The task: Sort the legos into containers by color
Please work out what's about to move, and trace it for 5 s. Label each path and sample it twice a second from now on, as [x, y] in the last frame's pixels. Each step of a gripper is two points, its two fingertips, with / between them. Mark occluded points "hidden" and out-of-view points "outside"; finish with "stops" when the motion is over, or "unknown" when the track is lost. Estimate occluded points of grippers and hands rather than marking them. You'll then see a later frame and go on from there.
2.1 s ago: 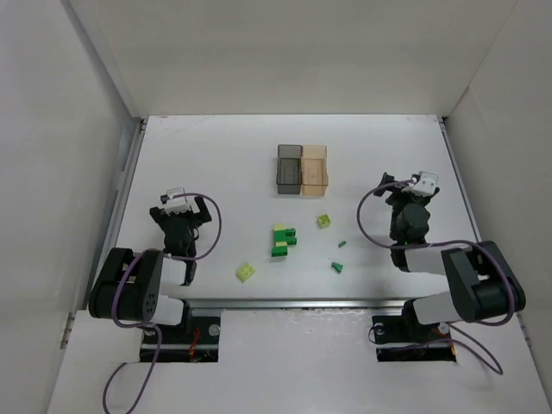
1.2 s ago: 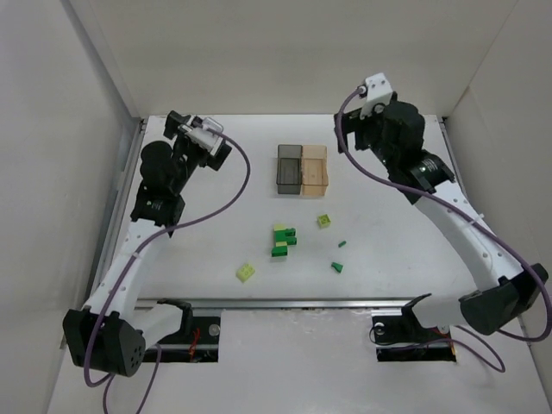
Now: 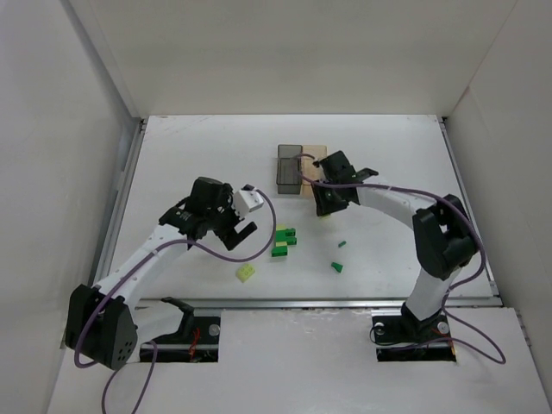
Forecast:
lime square brick: [323, 214] hidden [316, 163] [317, 175] stops
lime square brick: [246, 273] [246, 273] [246, 273] [246, 273] hidden hidden hidden hidden [320, 161] hidden [311, 160]
robot's left gripper: [228, 210]/[244, 237] [232, 211]/[246, 239] [235, 214]/[246, 243] [249, 239]/[254, 267] [252, 255]/[258, 284] [239, 257]/[249, 281] [244, 259]/[248, 267] [307, 155]/[312, 162] [309, 157]/[315, 162] [307, 154]/[325, 167] [253, 155]/[277, 167]
robot's right gripper: [318, 213]/[326, 211] [301, 145]/[311, 144] [303, 157]/[329, 155] [311, 153]/[339, 150] [318, 183]/[345, 180] [319, 184]/[346, 182] [321, 183]/[349, 180] [333, 164]/[359, 168] [340, 160]/[366, 166] [345, 171]/[371, 174] [338, 215]/[354, 218]

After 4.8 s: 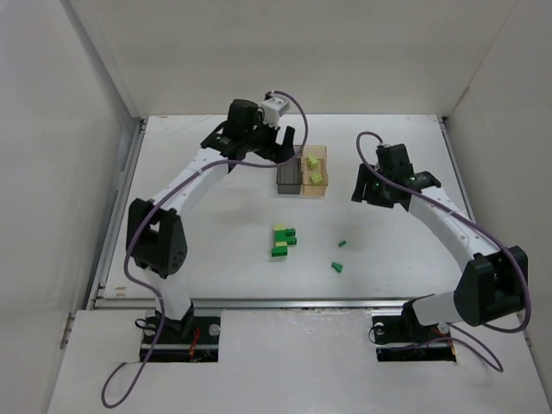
tiny green lego piece: [342, 244] [342, 244] [342, 244] [342, 243] [339, 238] hidden [295, 169] stops
robot's left gripper: [273, 143]/[295, 156] [243, 181]/[267, 193] [237, 190]/[261, 203] [234, 186]/[259, 199] [231, 188]/[256, 202] [213, 188]/[239, 198] [202, 185]/[230, 192] stops
robot's right gripper: [352, 198]/[370, 202] [342, 220]/[358, 226] [342, 234]/[352, 246] [340, 237]/[344, 242] [340, 226]/[340, 226] [301, 139]/[301, 139] [285, 157]/[300, 156] [296, 187]/[317, 175] [313, 256]/[334, 245] [320, 267]/[343, 259] [334, 269]/[338, 267]

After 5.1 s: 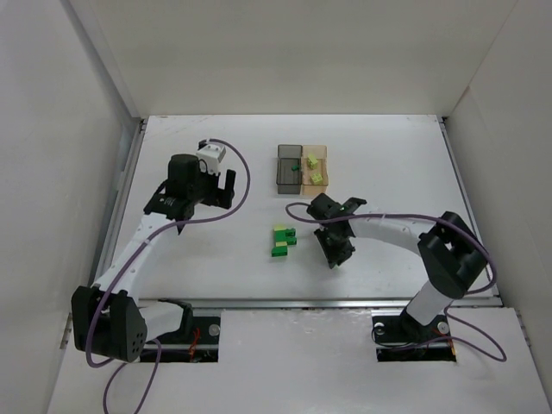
small green wedge brick: [337, 263] hidden hidden [281, 175] stops
green and lime brick cluster: [283, 246] [283, 246] [283, 246] [283, 246] [283, 246] [283, 246] [283, 246] [284, 245] [286, 244] [286, 244] [289, 234]
robot's left gripper: [206, 184]/[233, 193] [209, 194]/[234, 204] [205, 194]/[231, 205] [204, 194]/[230, 205] [198, 192]/[226, 198] [198, 196]/[226, 202] [195, 194]/[225, 200] [195, 195]/[224, 202] [195, 195]/[224, 202] [195, 195]/[224, 202] [218, 195]/[239, 214]
robot's right gripper: [331, 266]/[336, 264] [287, 182]/[292, 181] [292, 161]/[300, 161] [282, 169]/[307, 166] [270, 237]/[297, 229] [272, 232]/[288, 228] [273, 233]/[288, 229] [274, 233]/[287, 230] [278, 235]/[291, 233] [277, 237]/[286, 234] [276, 229]/[284, 224]

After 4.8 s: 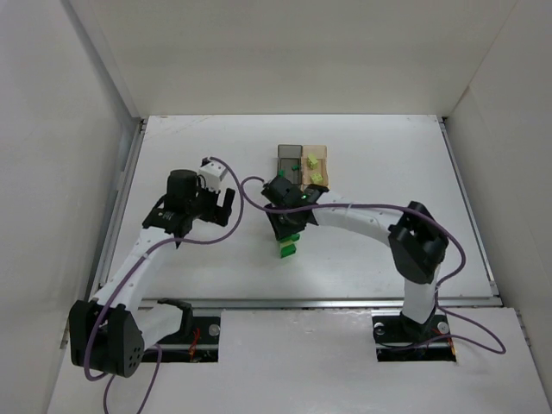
green and lime brick cluster: [288, 244] [291, 212] [293, 191] [293, 189] [295, 191] [306, 221] [314, 227] stops
lime square brick: hidden [275, 187] [285, 166] [288, 161] [290, 161] [286, 159] [281, 156] [275, 157] [272, 160] stops
long green brick: hidden [282, 195] [288, 173] [290, 169] [292, 169] [293, 161] [286, 158] [280, 159] [277, 162] [277, 162] [278, 168]
robot's left gripper: [206, 199]/[231, 210] [252, 164]/[265, 186] [271, 139]/[288, 154] [274, 161]/[288, 166] [282, 166]/[287, 168] [279, 159]/[284, 161] [278, 154]/[284, 155] [265, 156]/[272, 158] [258, 154]/[264, 158] [263, 157]/[268, 164] [265, 160]/[270, 167]
robot's right gripper: [278, 237]/[286, 233] [279, 199]/[287, 192] [288, 178]/[297, 171] [288, 176]/[297, 169] [289, 178]/[299, 172] [294, 209]/[303, 204] [304, 209]/[313, 206] [301, 226]/[320, 219] [310, 159]/[335, 161] [280, 162]/[295, 167] [279, 159]/[286, 162]

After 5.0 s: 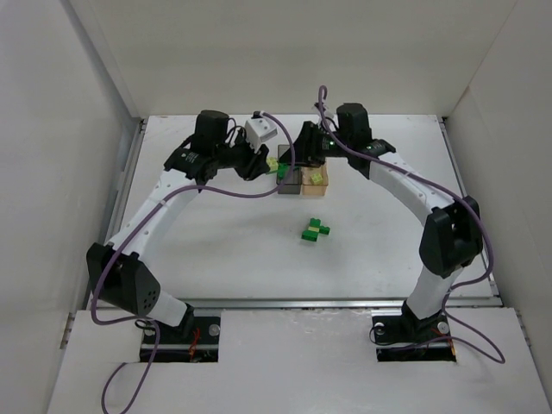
lime square brick: [272, 164] [272, 163] [273, 166] [271, 172] [273, 161] [285, 153] [289, 149] [288, 145] [291, 147] [286, 140] [317, 154]
long green brick: [279, 168] [279, 168] [278, 172] [275, 178] [278, 167] [289, 155] [291, 151] [292, 146] [290, 151] [299, 152] [352, 148]
robot's left gripper: [265, 160]/[270, 167] [266, 159]/[271, 167] [267, 159]/[272, 166] [264, 166]/[269, 174] [267, 158]/[271, 168] [279, 147]/[282, 158] [282, 143]/[286, 154] [281, 140]/[285, 150] [282, 142]/[286, 152] [279, 136]/[285, 145] [309, 152]/[314, 157]
robot's right gripper: [280, 159]/[287, 162] [281, 162]/[287, 165] [278, 168]/[278, 168] [281, 173]/[286, 177] [296, 162]/[301, 169] [299, 147]/[298, 152] [300, 149]/[298, 153] [297, 145]/[295, 147] [295, 150]/[294, 152] [305, 150]/[306, 152] [352, 147]/[355, 148]

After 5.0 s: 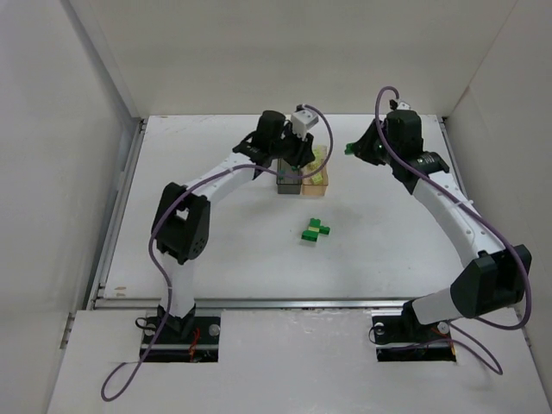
green and lime brick cluster: [315, 229] [315, 229] [315, 229] [315, 229] [315, 229] [315, 229] [315, 229] [315, 230] [312, 222] [307, 199] [310, 186]
lime square brick: [318, 154] [316, 162] [315, 172] [315, 172] [315, 172] [315, 172] hidden hidden hidden hidden hidden
long green brick: [354, 148] [352, 152] [317, 148] [294, 164] [288, 166] stops
robot's left gripper: [309, 153]/[315, 157] [307, 160]/[326, 174] [247, 126]/[272, 134] [210, 132]/[235, 135] [225, 140]/[251, 152] [223, 159]/[249, 171] [222, 175]/[248, 186] [222, 178]/[248, 189] [223, 178]/[247, 191] [259, 188]/[273, 209] [285, 162]/[300, 171]
robot's right gripper: [352, 147]/[355, 148] [356, 152]/[359, 153] [309, 148]/[312, 148] [291, 162]/[297, 162] [291, 163]/[314, 161] [303, 225]/[331, 222] [302, 228]/[327, 231] [304, 233]/[320, 235] [306, 231]/[316, 232] [303, 201]/[313, 197] [305, 188]/[314, 184]

